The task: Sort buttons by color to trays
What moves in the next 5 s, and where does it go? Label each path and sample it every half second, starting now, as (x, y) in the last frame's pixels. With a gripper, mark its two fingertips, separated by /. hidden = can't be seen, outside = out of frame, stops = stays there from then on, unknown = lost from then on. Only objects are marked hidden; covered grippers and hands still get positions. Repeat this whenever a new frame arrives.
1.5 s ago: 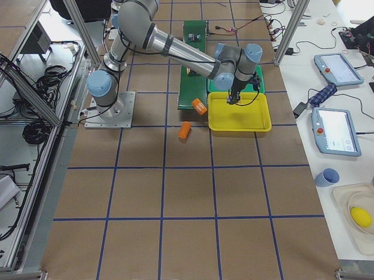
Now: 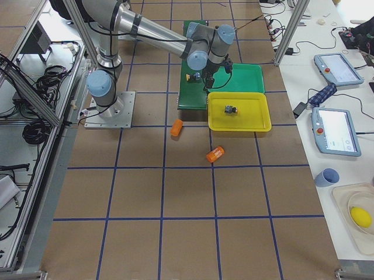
yellow push button: (193, 77) (193, 79) (193, 82) (200, 87) (213, 95) (227, 103) (229, 112) (228, 116) (227, 118) stops
orange cylinder with white print: (215, 154) (217, 156) (219, 159) stops
robot's right gripper: (204, 77)/(206, 90) (197, 75)/(199, 88) (196, 73)/(198, 85) (197, 79)/(199, 87) (209, 80)/(210, 84) (233, 96)/(234, 101) (235, 106)/(238, 113) (224, 95)/(229, 108) (204, 86)/(208, 99) (193, 77)/(195, 89) (194, 73)/(197, 84)

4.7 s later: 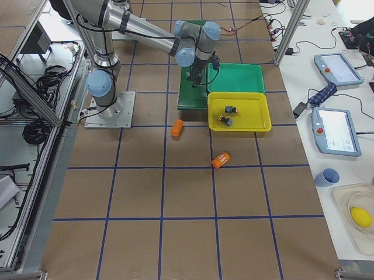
green push button: (193, 75) (193, 77) (194, 79) (204, 77) (214, 76) (223, 74) (228, 80) (231, 85) stops
green push button: hidden hidden hidden hidden hidden (193, 67) (193, 69) (193, 71) (193, 73) (193, 75) (199, 76)
robot's right gripper: (193, 75)/(195, 87) (195, 73)/(197, 84) (195, 73)/(197, 84) (195, 74)/(197, 84) (200, 76)/(201, 81) (227, 69)/(229, 74) (234, 66)/(237, 74) (224, 64)/(228, 75) (201, 66)/(203, 77) (192, 70)/(193, 80) (192, 73)/(193, 79)

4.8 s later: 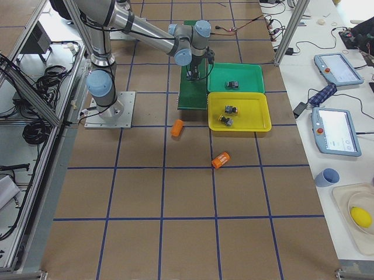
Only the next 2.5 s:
green push button: (193, 76) (207, 76) (220, 75) (230, 75) stops
robot's right gripper: (191, 71)/(193, 80) (197, 71)/(198, 76) (224, 63)/(225, 69) (228, 55)/(232, 66) (220, 38)/(224, 50) (209, 22)/(213, 34)

